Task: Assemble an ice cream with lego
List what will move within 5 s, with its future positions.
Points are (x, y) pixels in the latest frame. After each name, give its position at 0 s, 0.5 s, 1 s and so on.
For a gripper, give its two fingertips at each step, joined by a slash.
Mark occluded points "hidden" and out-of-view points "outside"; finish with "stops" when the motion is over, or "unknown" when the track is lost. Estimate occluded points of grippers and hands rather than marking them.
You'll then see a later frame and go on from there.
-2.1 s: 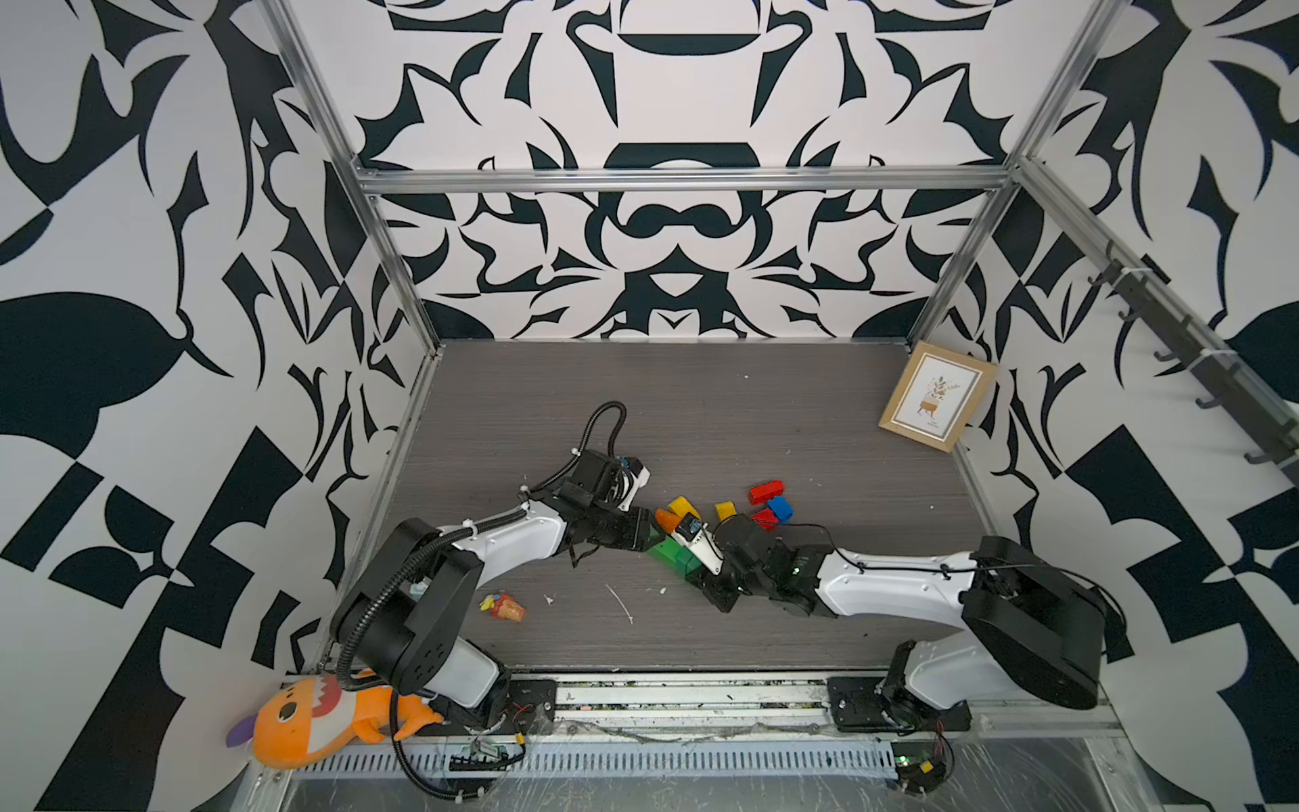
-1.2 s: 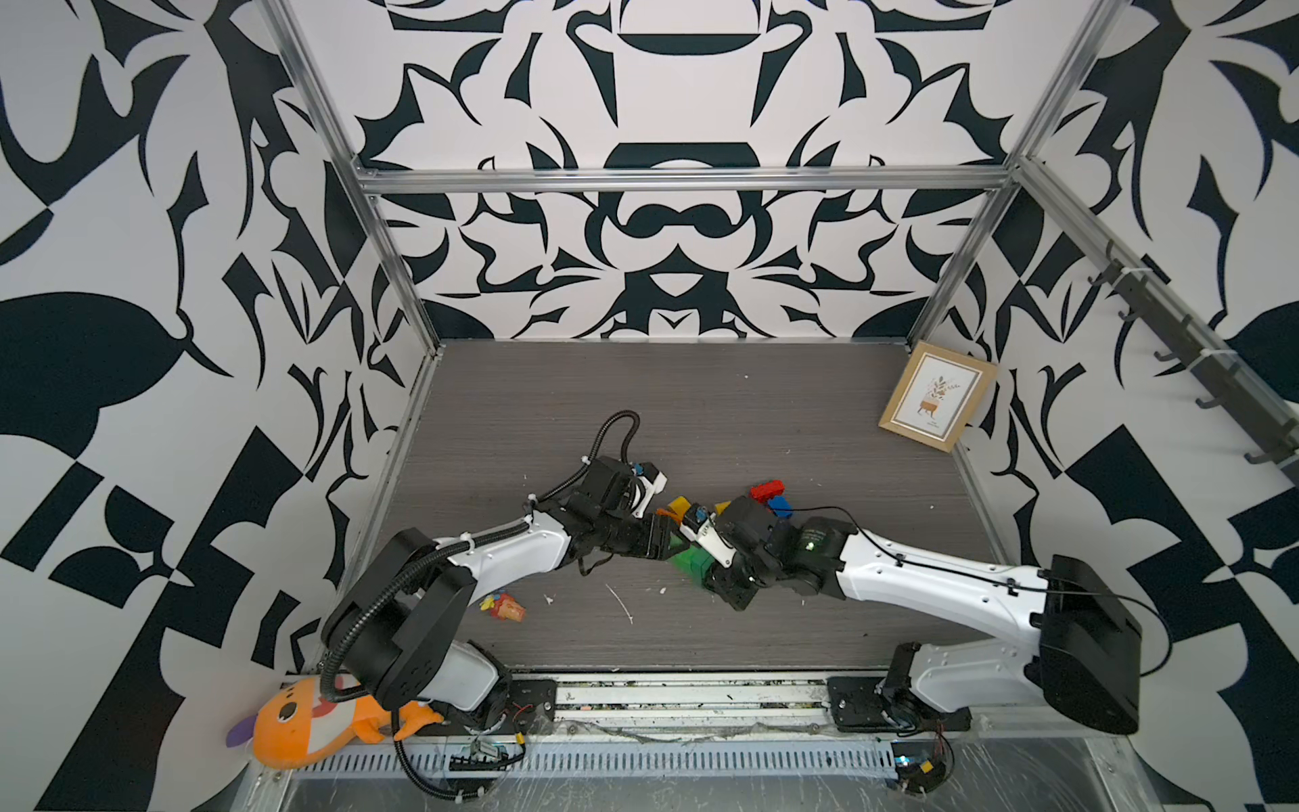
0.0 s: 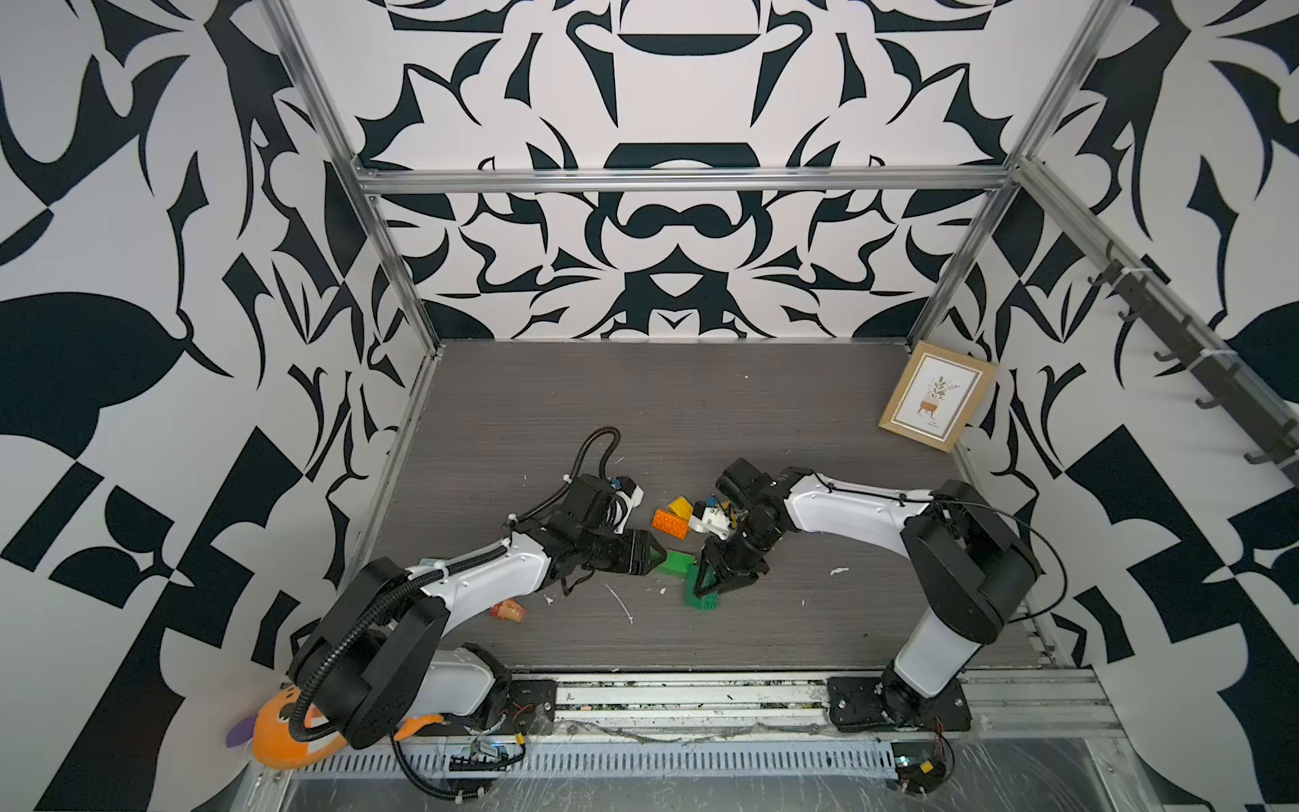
dark green lego brick: (700, 589) (706, 585) (738, 585) (755, 584) stops
robot's left gripper: (641, 552)/(666, 554) (642, 547)/(666, 550) (638, 544)/(664, 548) (632, 545)/(661, 549) (645, 542)/(669, 545) (649, 552)/(666, 554) (656, 559)/(668, 559) (682, 560)/(693, 560) (679, 568)/(694, 568) (664, 579)/(681, 580) (632, 563)/(653, 563)
robot's right gripper: (697, 593)/(709, 592) (705, 588)/(716, 588) (744, 585)/(757, 586) (745, 574)/(770, 574) (708, 557)/(733, 554) (686, 565)/(707, 565) (681, 562)/(695, 563) (704, 556)/(719, 558) (692, 543)/(707, 545) (661, 543)/(675, 543) (683, 551)/(714, 550)

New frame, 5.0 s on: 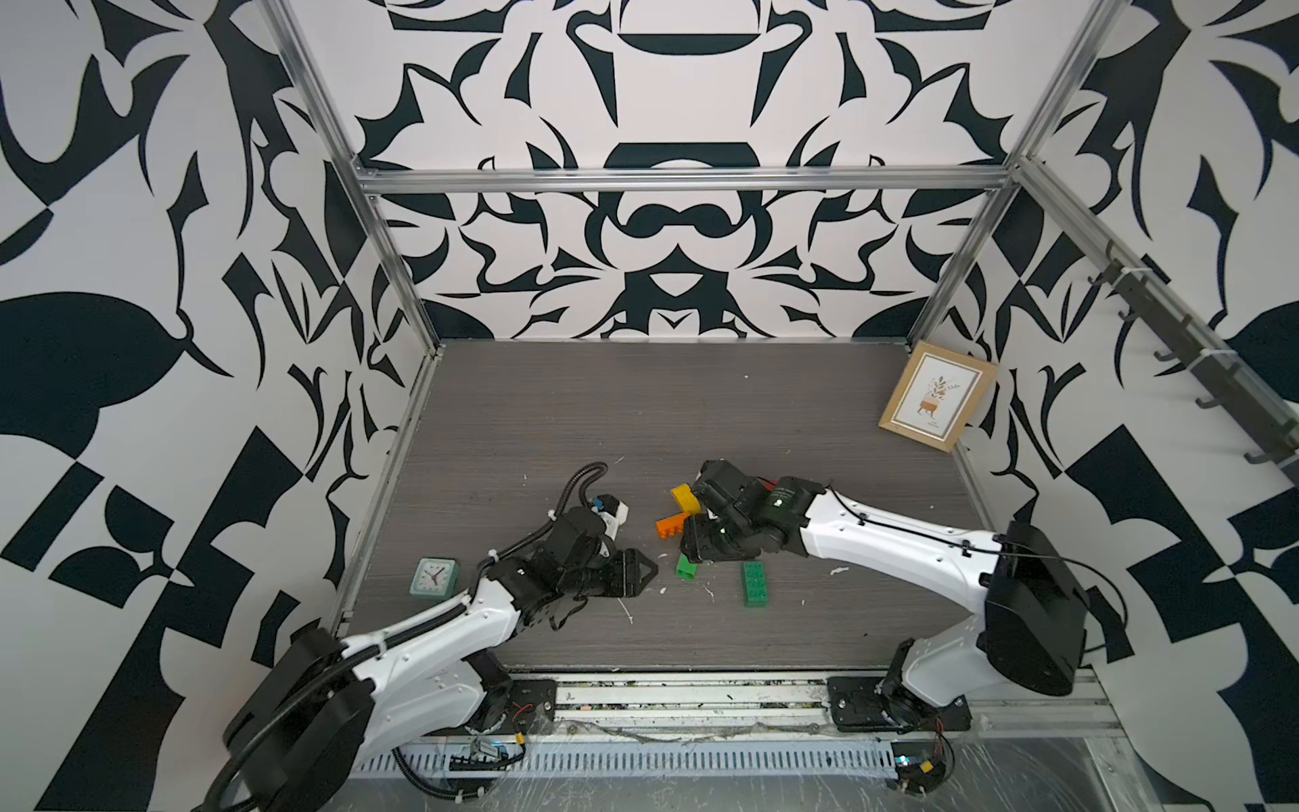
light green lego brick: (688, 564) (688, 564) (666, 560) (645, 556) (623, 552) (630, 557) stops
robot's left gripper: (636, 567)/(657, 567) (596, 553)/(620, 554) (588, 557)/(613, 559) (574, 529)/(601, 531) stops
robot's right gripper: (682, 548)/(713, 547) (673, 555)/(700, 552) (679, 548)/(694, 544) (635, 561)/(645, 548) (616, 561)/(624, 547) (629, 575)/(642, 553) (613, 535)/(633, 511) (679, 503)/(707, 490) (744, 566)/(773, 558) (740, 582)/(765, 577) (725, 570)/(741, 564)

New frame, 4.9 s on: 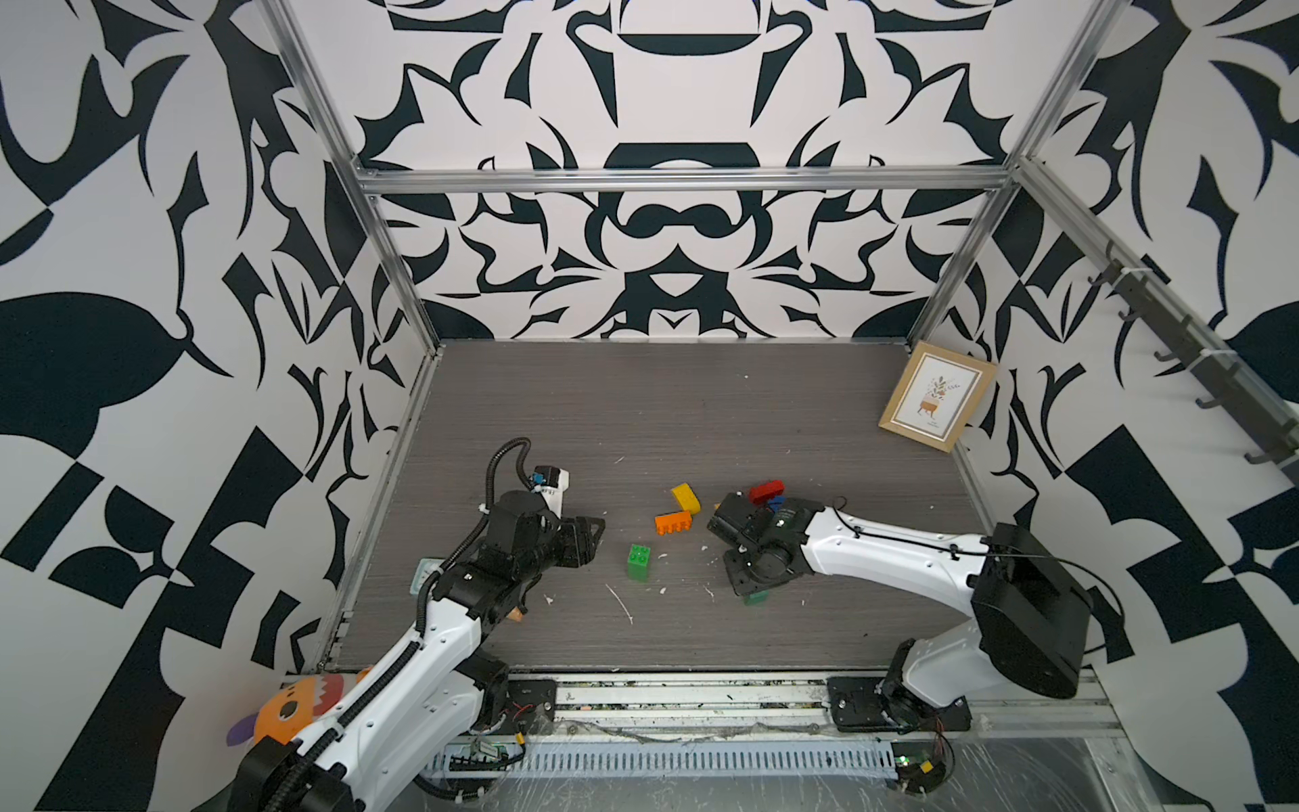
dark green lego brick: (753, 581) (658, 528) (643, 548) stops
robot's left gripper: (576, 521)/(603, 523) (562, 526)/(590, 524) stops
robot's right gripper: (739, 579)/(755, 575) (648, 528)/(659, 516) (637, 552)/(643, 536) (632, 558)/(636, 542) (632, 557)/(637, 541) (629, 558)/(634, 542) (628, 556)/(634, 540) (623, 555)/(631, 534) (616, 549)/(629, 521) (710, 482)/(733, 471) (712, 517)/(733, 507)

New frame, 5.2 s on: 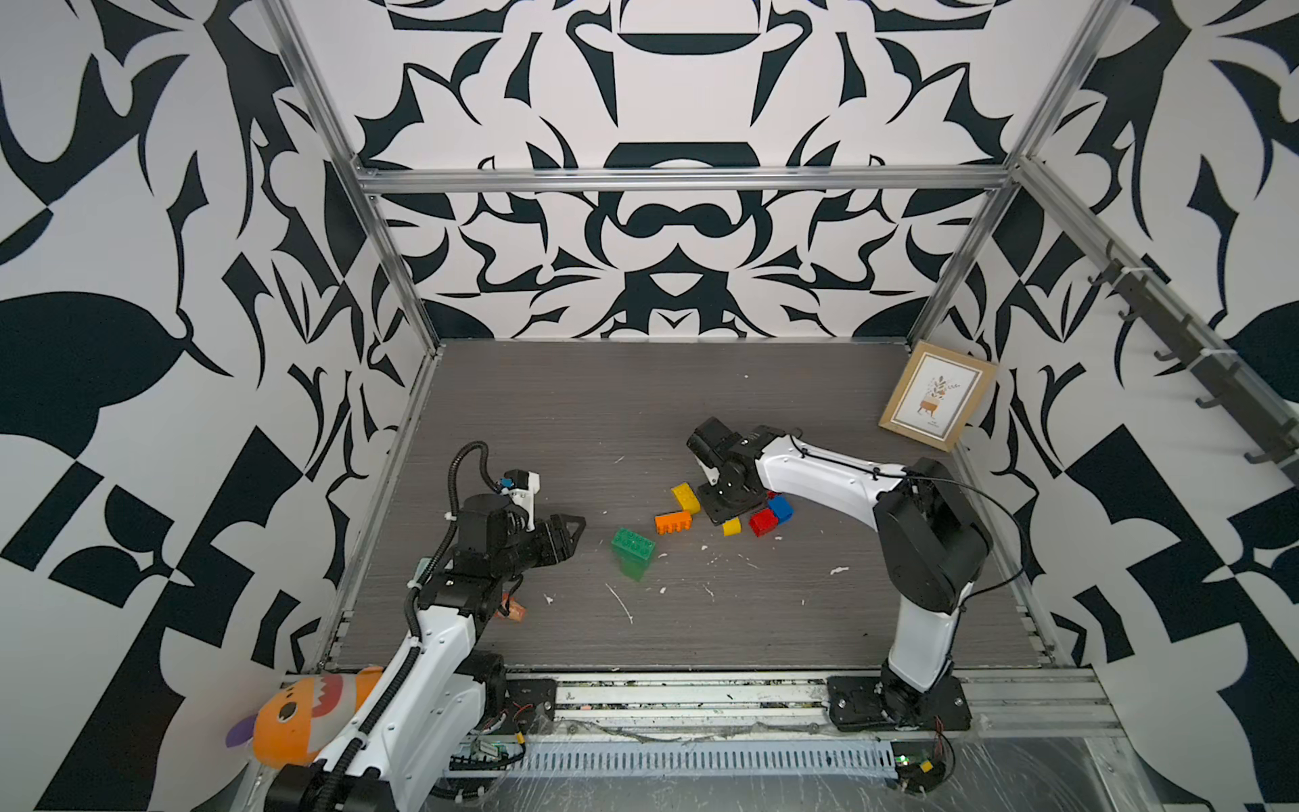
yellow lego brick: (729, 518) (729, 518) hidden hidden (635, 530) hidden hidden hidden hidden (631, 542) (631, 542)
robot's right gripper: (713, 514)/(733, 506) (718, 519)/(731, 514) (697, 502)/(709, 494) (637, 537)/(645, 523) (632, 537)/(640, 522) (630, 547)/(637, 532) stops

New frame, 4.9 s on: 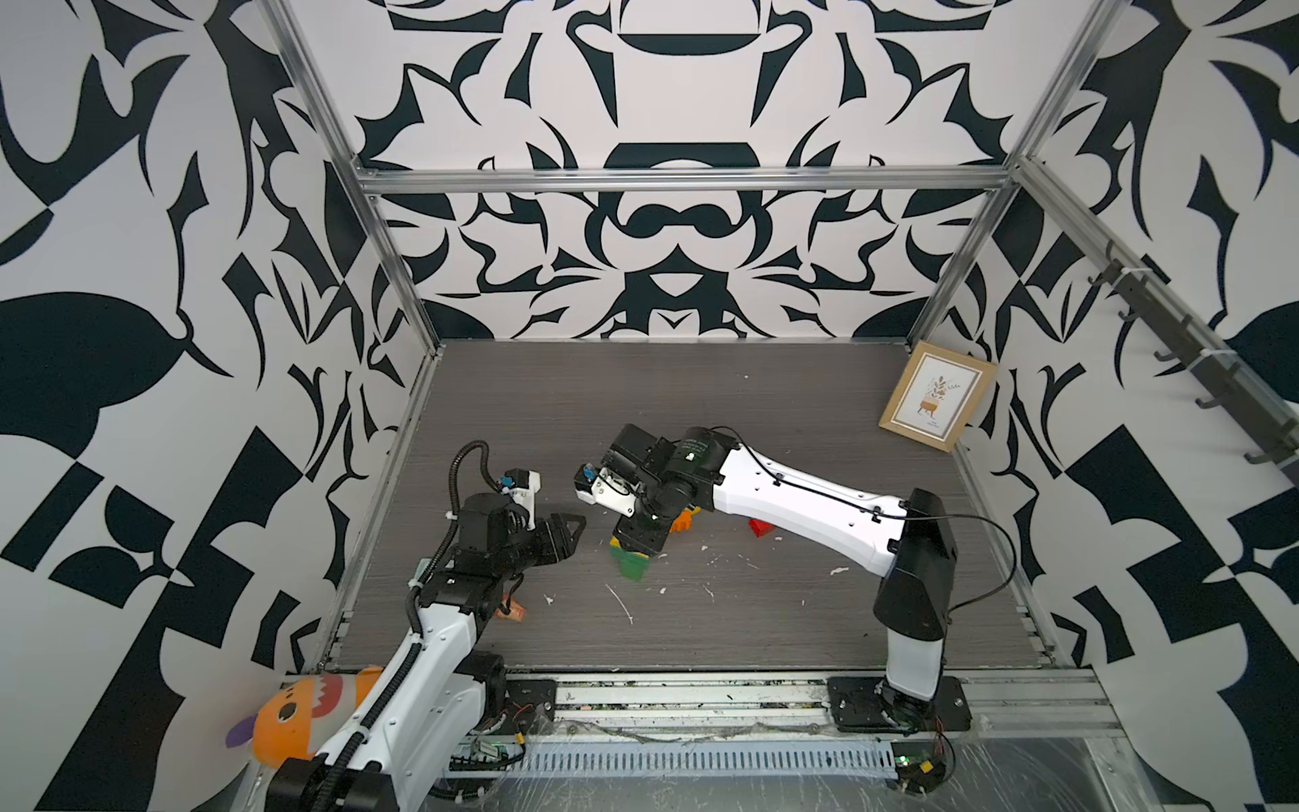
dark green lego brick: (633, 550) (633, 550) (633, 550) (633, 550) (633, 553) (633, 554) (633, 554) (633, 554) (633, 553) (631, 543) (629, 522)
yellow lego brick: (631, 542) (631, 542) (631, 542) (631, 542) hidden hidden hidden hidden hidden hidden (638, 509)
robot's right gripper: (624, 547)/(635, 524) (623, 547)/(634, 524) (625, 549)/(636, 526) (627, 544)/(634, 530) (627, 547)/(635, 532) (629, 548)/(637, 533) (630, 549)/(637, 534) (631, 549)/(638, 533) (630, 550)/(638, 535) (631, 535)/(640, 522) (634, 506)/(644, 499)

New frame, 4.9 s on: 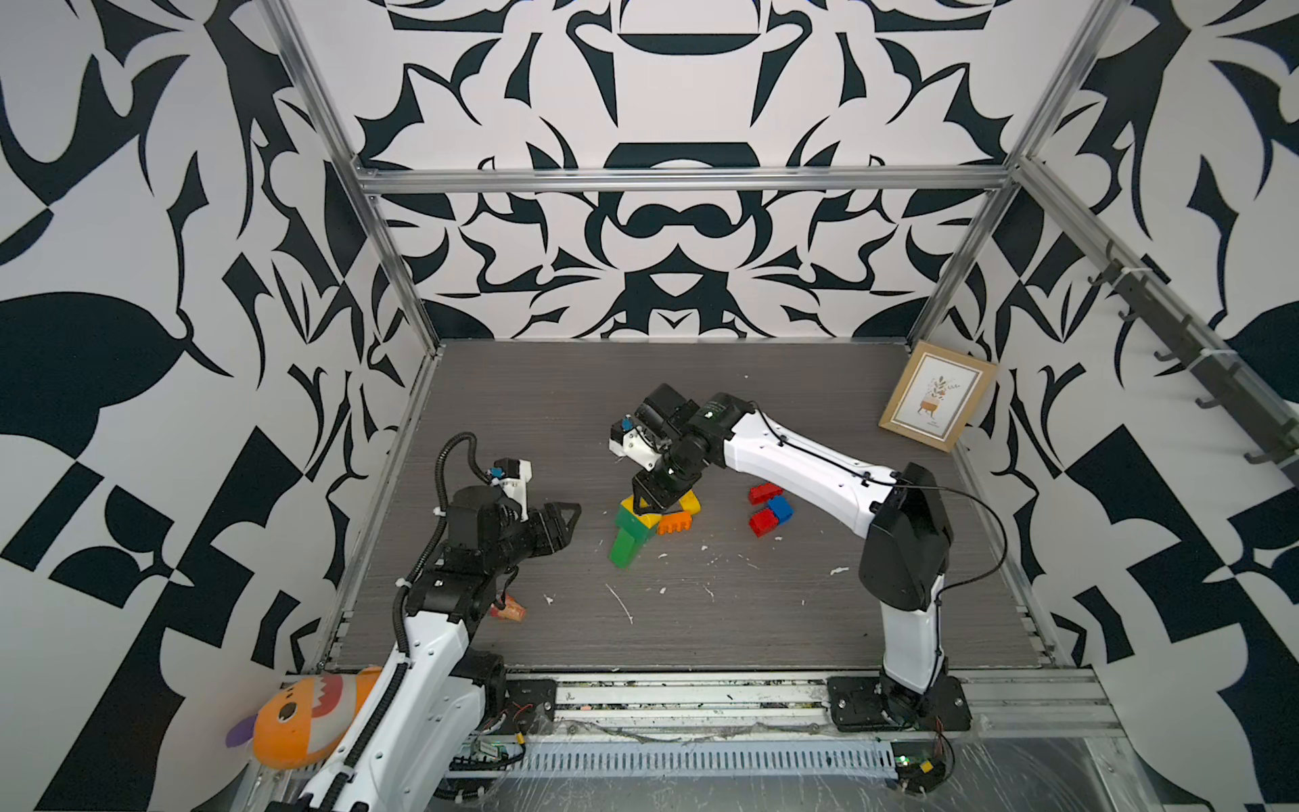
light green lego brick: (623, 550) (598, 537) (589, 537) (595, 529) stops
dark green lego brick: (633, 526) (615, 512) (611, 511) (617, 504) stops
yellow lego brick: (641, 512) (626, 499) (621, 499) (626, 492) stops
blue lego brick: (779, 507) (779, 507) (779, 507) (779, 507) (779, 507) (779, 509) (783, 511) (786, 512) (786, 513) (770, 521) (733, 538)
robot's left gripper: (553, 512)/(578, 508) (549, 508)/(575, 504) (548, 514)/(575, 508) (548, 514)/(575, 508) (586, 517)/(611, 514) (593, 509)/(618, 506) stops
robot's right gripper: (636, 510)/(646, 502) (621, 495)/(630, 492) (624, 492)/(639, 491) (633, 476)/(651, 476) (717, 494)/(746, 487) (763, 502)/(786, 498) (773, 500)/(791, 498) (784, 500)/(809, 498) (776, 506)/(801, 501) (778, 512)/(791, 508) (741, 511)/(753, 503)

